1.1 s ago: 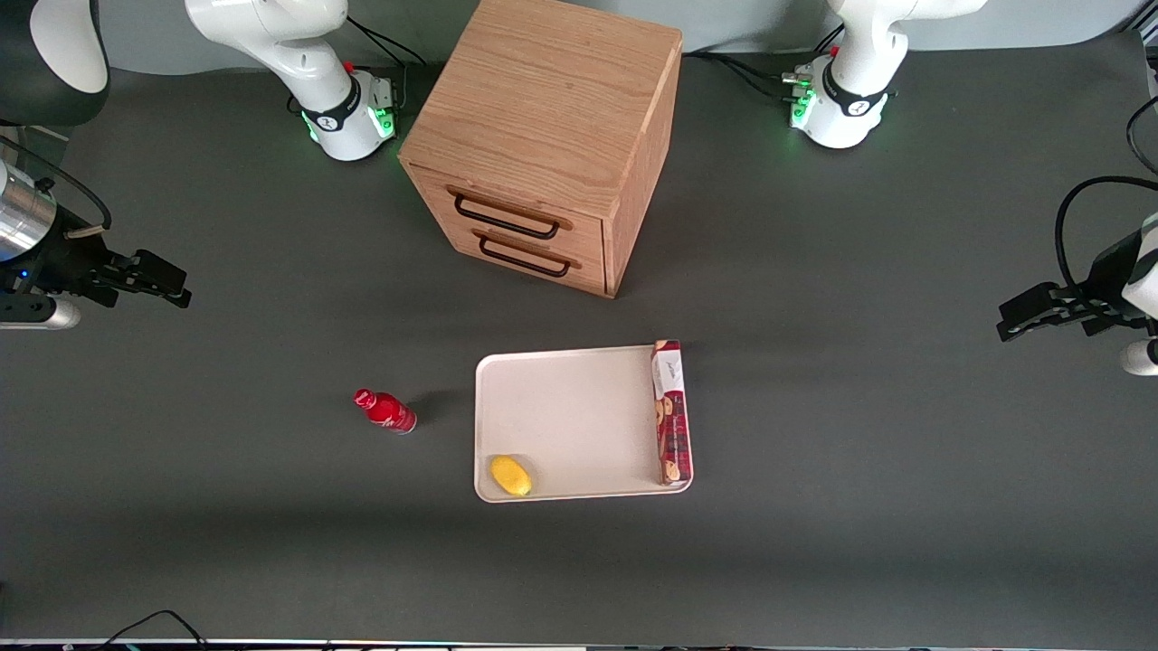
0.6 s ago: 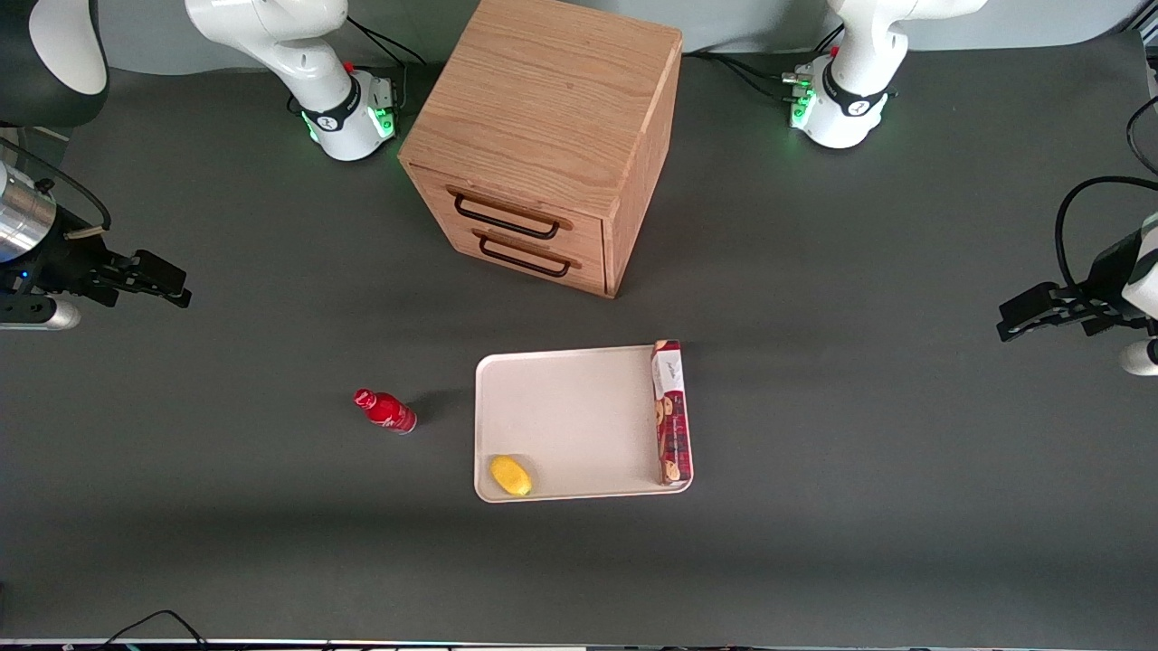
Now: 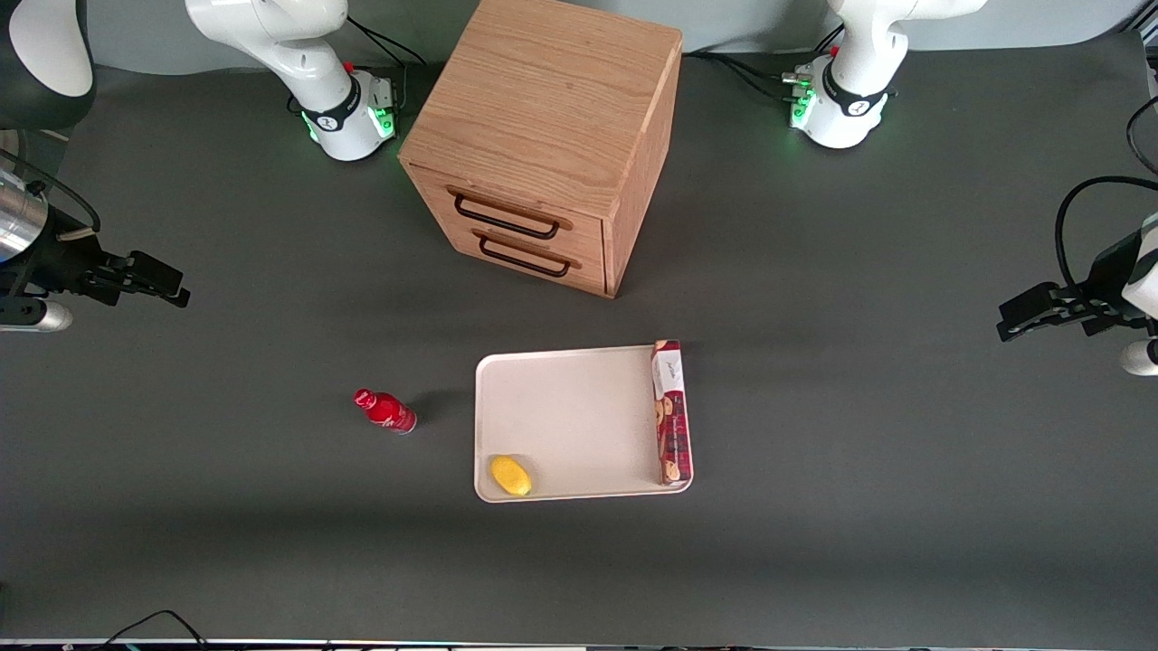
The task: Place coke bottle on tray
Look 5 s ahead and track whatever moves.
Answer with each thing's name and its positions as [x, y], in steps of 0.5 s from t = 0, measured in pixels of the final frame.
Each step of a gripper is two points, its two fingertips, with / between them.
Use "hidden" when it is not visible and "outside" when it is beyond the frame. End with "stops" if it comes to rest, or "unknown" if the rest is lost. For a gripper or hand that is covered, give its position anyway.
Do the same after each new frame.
gripper: [121, 300]/[185, 302] [197, 289]/[266, 277] [278, 306]/[344, 284] [301, 389]/[357, 366] [325, 411]/[378, 390] [339, 417]/[390, 397] [344, 416]/[394, 397] [346, 414]/[396, 397] [356, 412]/[391, 400] [364, 411]/[385, 404] [334, 398]/[358, 388]

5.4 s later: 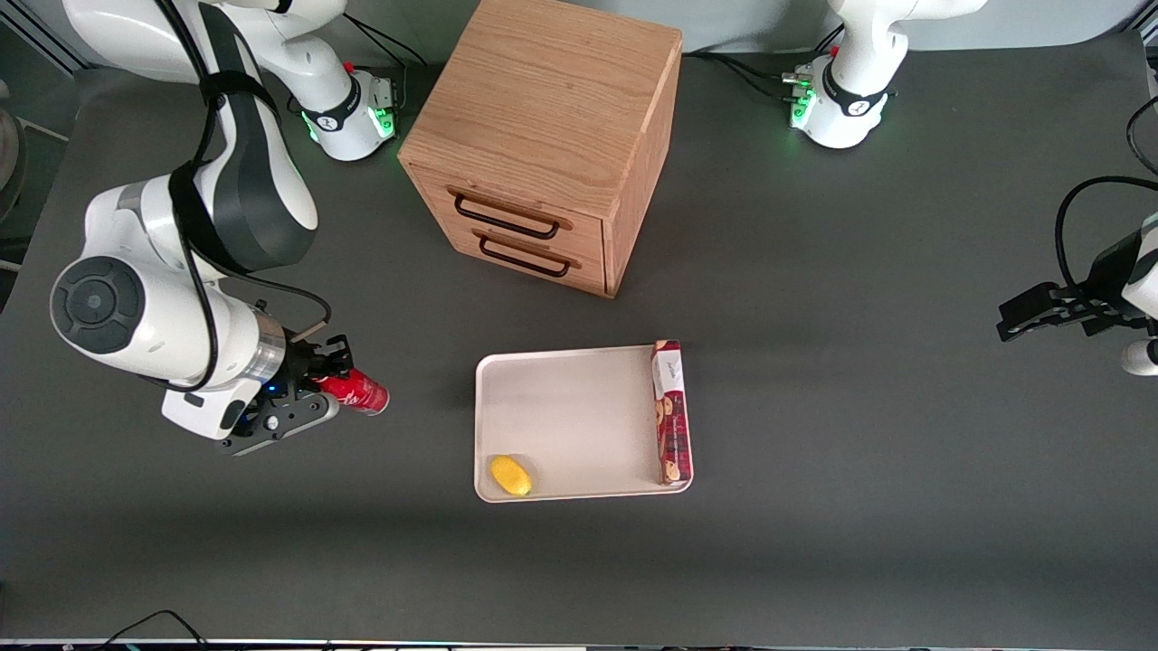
red coke bottle: [353, 389] [447, 365] [478, 393] [489, 403] stops
gripper: [321, 384]/[346, 374] [422, 358]/[446, 349] [457, 387]/[480, 379] [468, 398]/[490, 391] [474, 400]/[496, 393] [474, 402]/[497, 395] [458, 404]/[510, 392] [437, 403]/[494, 391] [233, 328]/[299, 313] [143, 294]/[207, 292] [107, 274]/[170, 276]

